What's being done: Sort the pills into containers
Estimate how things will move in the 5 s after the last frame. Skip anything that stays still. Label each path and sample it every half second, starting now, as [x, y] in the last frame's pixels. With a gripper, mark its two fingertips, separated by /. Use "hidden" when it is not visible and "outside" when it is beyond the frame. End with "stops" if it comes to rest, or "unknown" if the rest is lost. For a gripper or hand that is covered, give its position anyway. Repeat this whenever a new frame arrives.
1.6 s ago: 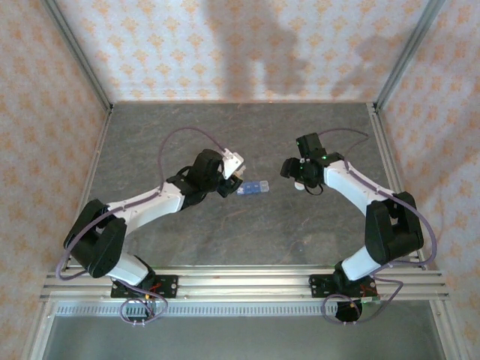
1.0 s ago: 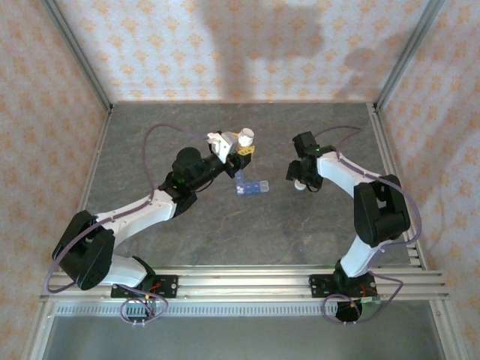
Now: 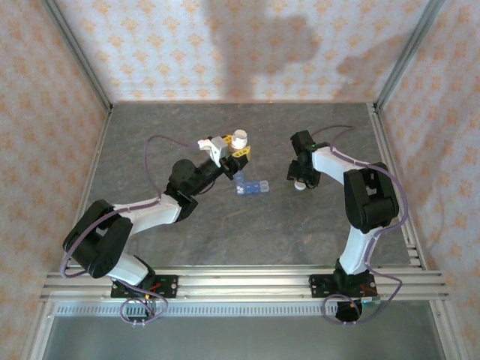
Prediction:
orange pill bottle: [238, 142] [240, 148] [242, 153] [248, 162] [256, 164] stops
white bottle cap: [299, 185] [298, 183] [297, 180] [289, 153] [279, 148] [271, 155] [266, 159] [265, 159] stops
robot's left gripper: [240, 138]/[249, 146] [240, 141]/[249, 149] [243, 149]/[251, 157] [250, 160]/[257, 168] [258, 160]/[264, 169] [259, 160]/[265, 169] [260, 161]/[266, 170] [260, 162]/[265, 171] stops
robot's right gripper: [294, 178]/[309, 181] [295, 182]/[307, 184] [295, 179]/[304, 181] [288, 145]/[295, 147] [275, 143]/[282, 145] [265, 152]/[272, 153] [263, 157]/[270, 158] [261, 155]/[268, 156] [260, 157]/[266, 158] [257, 162]/[264, 164] [254, 157]/[265, 163]

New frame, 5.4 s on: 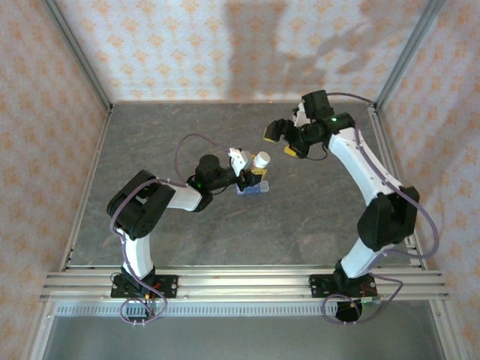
robot's right gripper: [266, 139]/[284, 150] [268, 145]/[286, 149] [261, 157]/[274, 157] [259, 157]/[268, 159] [259, 147]/[274, 158] [273, 139]/[288, 146] [268, 149]/[284, 150] [264, 152]/[278, 152] [261, 153]/[273, 154] [259, 153]/[268, 156] [257, 149]/[273, 158]

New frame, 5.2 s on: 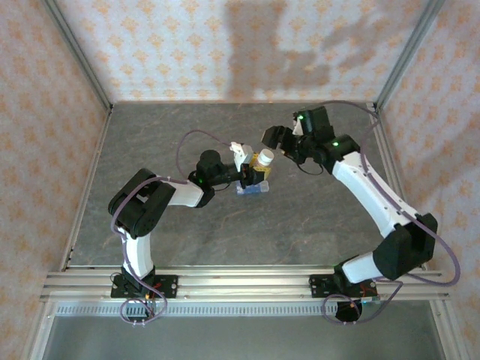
robot's right gripper: [265, 140]/[282, 150] [264, 152]/[281, 152] [263, 155]/[276, 155] [262, 154]/[270, 155] [257, 149]/[271, 156] [263, 147]/[280, 150] [262, 154]/[272, 155] [260, 155]/[268, 157] [267, 143]/[283, 155] [260, 150]/[277, 154] [260, 154]/[271, 156]

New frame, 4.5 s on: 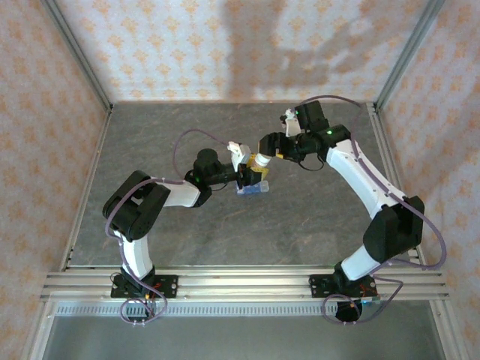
white bottle cap: [263, 158] [263, 159] [263, 157] [263, 155] [263, 154] [264, 153] [263, 152] [261, 149] [261, 150] [262, 153] [261, 155]
robot's left gripper: [264, 161]/[267, 170] [264, 161]/[268, 170] [263, 163]/[267, 171] [263, 159]/[267, 167] [266, 153]/[269, 161] [268, 154]/[270, 163] [266, 156]/[269, 164] [261, 152]/[265, 160] [262, 153]/[266, 161] stops
robot's right gripper: [260, 150]/[276, 154] [260, 154]/[271, 156] [259, 155]/[267, 159] [269, 138]/[284, 149] [266, 138]/[285, 140] [260, 147]/[274, 147] [260, 148]/[268, 150] [255, 142]/[269, 149] [272, 127]/[291, 132] [261, 147]/[277, 146] [257, 152]/[269, 151]

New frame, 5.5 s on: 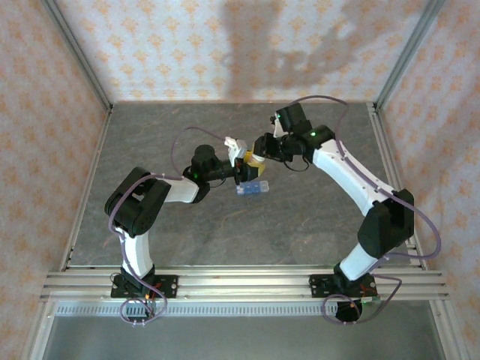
robot's right gripper: [256, 152]/[264, 154] [258, 142]/[274, 152] [263, 138]/[280, 139] [258, 145]/[273, 145] [257, 148]/[270, 148] [256, 149]/[265, 150] [254, 146]/[263, 150] [263, 131]/[280, 140] [258, 145]/[276, 143] [257, 146]/[269, 144] [256, 146]/[264, 147]

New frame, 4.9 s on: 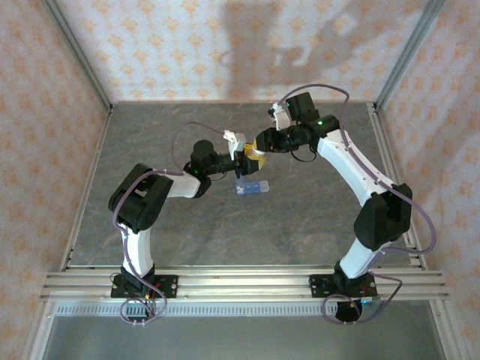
robot's right gripper: [257, 146]/[265, 146] [253, 146]/[262, 150] [260, 136]/[278, 140] [256, 143]/[273, 143] [257, 146]/[271, 146] [257, 148]/[266, 148] [254, 150]/[261, 152] [253, 147]/[264, 153] [261, 140]/[280, 144] [258, 143]/[273, 145] [258, 142]/[266, 144]

